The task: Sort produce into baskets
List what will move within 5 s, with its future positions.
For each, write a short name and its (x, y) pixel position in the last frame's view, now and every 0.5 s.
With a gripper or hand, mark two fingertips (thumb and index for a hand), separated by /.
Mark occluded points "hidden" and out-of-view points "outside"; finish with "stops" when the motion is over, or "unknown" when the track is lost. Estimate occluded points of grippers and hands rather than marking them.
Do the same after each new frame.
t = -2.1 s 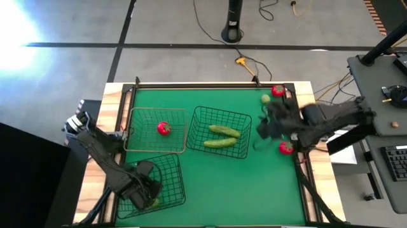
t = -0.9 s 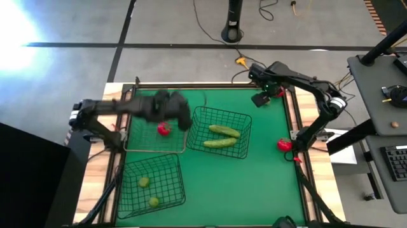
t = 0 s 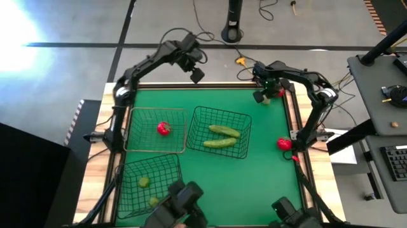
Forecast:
pale green round fruit: (265, 99) (251, 100) (244, 101) (237, 102) (230, 103) (229, 104) (229, 104) (230, 104) (230, 102) hidden hidden
robot's left gripper: (193, 69)/(199, 76) (197, 75)/(202, 80) (202, 79)/(207, 85) (207, 80)/(211, 87) (220, 100)/(221, 110) (216, 114)/(216, 125) (205, 120)/(205, 130) (200, 137)/(197, 149) (198, 145)/(197, 158) (210, 160)/(208, 173) (216, 173)/(214, 186)
robot's right gripper: (271, 96)/(271, 96) (253, 97)/(253, 97) (239, 102)/(239, 102) (233, 102)/(233, 102) (236, 93)/(236, 93) (226, 97)/(232, 93) (224, 99)/(233, 96) (224, 103)/(233, 102) (226, 101)/(230, 100) (231, 105)/(236, 102) (241, 174)/(244, 168)

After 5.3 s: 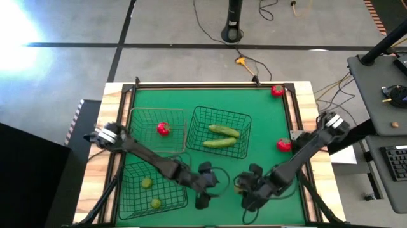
pale green round fruit: (239, 187) hidden hidden hidden hidden (167, 200) hidden (155, 175) stops
green lime: (156, 203) (159, 203) (161, 203) (161, 203) hidden hidden hidden (161, 193) (162, 192) stops
robot's left gripper: (219, 183)/(219, 196) (228, 190)/(228, 202) (231, 185)/(232, 197) (228, 184)/(229, 192) (211, 182)/(213, 191) (164, 194)/(166, 203) (164, 185)/(167, 192) (146, 176)/(151, 186) (124, 170)/(131, 180) (137, 178)/(144, 189) (154, 178)/(158, 193)
robot's right gripper: (238, 193)/(239, 186) (232, 202)/(235, 192) (229, 206)/(231, 193) (230, 207)/(232, 194) (243, 204)/(245, 191) (249, 168)/(252, 159) (269, 143)/(271, 136) (283, 146)/(288, 135) (278, 150)/(283, 137) stops

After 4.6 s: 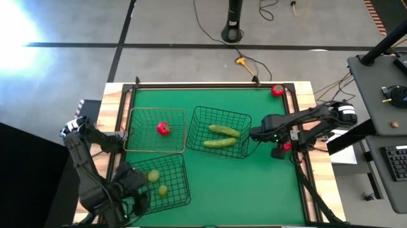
red tomato: (285, 146) (285, 147) (285, 147) (286, 148) (282, 145) (275, 147) (266, 171) hidden hidden hidden (237, 200)
green cucumber: (225, 130) (223, 133) (222, 135) (221, 137) (221, 138) stops
green cucumber: (220, 143) (220, 145) (220, 147) (219, 149) (221, 152) stops
robot's left gripper: (144, 177)/(151, 189) (154, 178)/(158, 192) (155, 177)/(160, 191) (156, 178)/(160, 192) (156, 178)/(160, 192) (157, 176)/(162, 190) (161, 173)/(167, 187) (179, 177)/(183, 193) (181, 180)/(185, 196) (189, 175)/(193, 190) (203, 188)/(205, 204)
robot's right gripper: (282, 151)/(284, 138) (279, 152)/(281, 139) (279, 154)/(281, 141) (280, 155)/(282, 142) (278, 153)/(280, 143) (269, 145)/(274, 135) (264, 166)/(267, 156) (247, 205)/(248, 192) (234, 208)/(233, 191) (234, 208)/(233, 190) (236, 206)/(236, 188)

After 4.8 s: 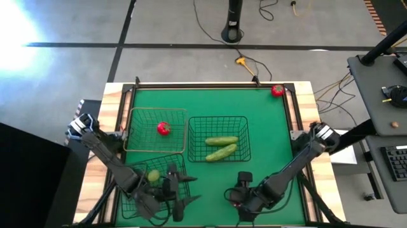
red tomato: (237, 200) (238, 199) (238, 198) (236, 198) (235, 197) (235, 196) hidden hidden hidden (220, 177) (195, 151)
robot's left gripper: (198, 181)/(201, 196) (217, 189)/(220, 205) (229, 197)/(233, 212) (232, 193)/(235, 208) (234, 190)/(237, 203) (235, 188)/(238, 202) (236, 187)/(239, 201) (235, 184)/(239, 202) (231, 183)/(235, 198) (224, 174)/(228, 188) (194, 143)/(200, 154)
robot's right gripper: (234, 207)/(233, 189) (249, 202)/(249, 184) (249, 208)/(250, 191) (245, 201)/(248, 185) (240, 199)/(242, 183) (239, 198)/(241, 182) (239, 197)/(241, 182) (236, 197)/(239, 182) (236, 200)/(238, 184) (247, 200)/(250, 184) (244, 196)/(248, 181)

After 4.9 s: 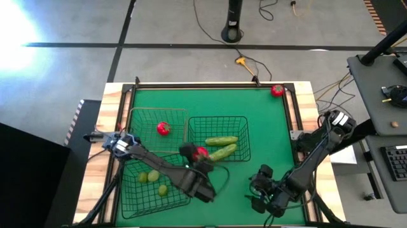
red tomato: (200, 155) (172, 138) (149, 125) hidden hidden hidden hidden hidden hidden hidden (151, 136)
robot's left gripper: (199, 147)/(204, 160) (159, 118)/(170, 128) (143, 128)/(155, 131) (146, 133)/(158, 138) (143, 134)/(156, 140) (144, 133)/(156, 139) (145, 131)/(157, 139) (157, 127)/(168, 138) (152, 125)/(163, 136) (144, 121)/(156, 132) (141, 120)/(152, 130)
robot's right gripper: (244, 196)/(248, 181) (241, 199)/(246, 185) (236, 198)/(240, 183) (235, 199)/(239, 184) (235, 199)/(239, 185) (234, 199)/(239, 184) (240, 204)/(244, 188) (241, 155)/(249, 139) (252, 109)/(265, 100) (266, 86)/(280, 81) (267, 88)/(280, 86)

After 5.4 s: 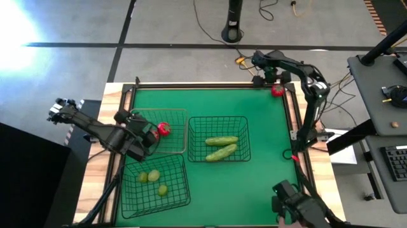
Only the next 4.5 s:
red tomato: (277, 91) (277, 91) (277, 91) (277, 92) (276, 91) (275, 87) (257, 125) (238, 164) (228, 192) (226, 192)
hand on the right: (281, 218)/(297, 222) (281, 215)/(294, 220) (277, 217)/(291, 222) (277, 218)/(288, 225) (275, 220)/(286, 226) outside outside outside outside outside
robot's left gripper: (140, 114)/(152, 125) (134, 114)/(146, 124) (146, 128)/(154, 139) (147, 130)/(156, 141) (152, 130)/(160, 141) (156, 132)/(164, 144) (155, 133)/(162, 145) (148, 124)/(155, 134) (148, 116)/(157, 126) (153, 123)/(161, 133)
robot's right gripper: (267, 86)/(280, 84) (271, 86)/(282, 85) (270, 89)/(282, 89) (272, 92)/(283, 94) (273, 89)/(283, 91) (271, 87)/(281, 84) (239, 106)/(249, 99) (221, 177)/(224, 164) (221, 198)/(225, 184) (222, 199)/(226, 186)

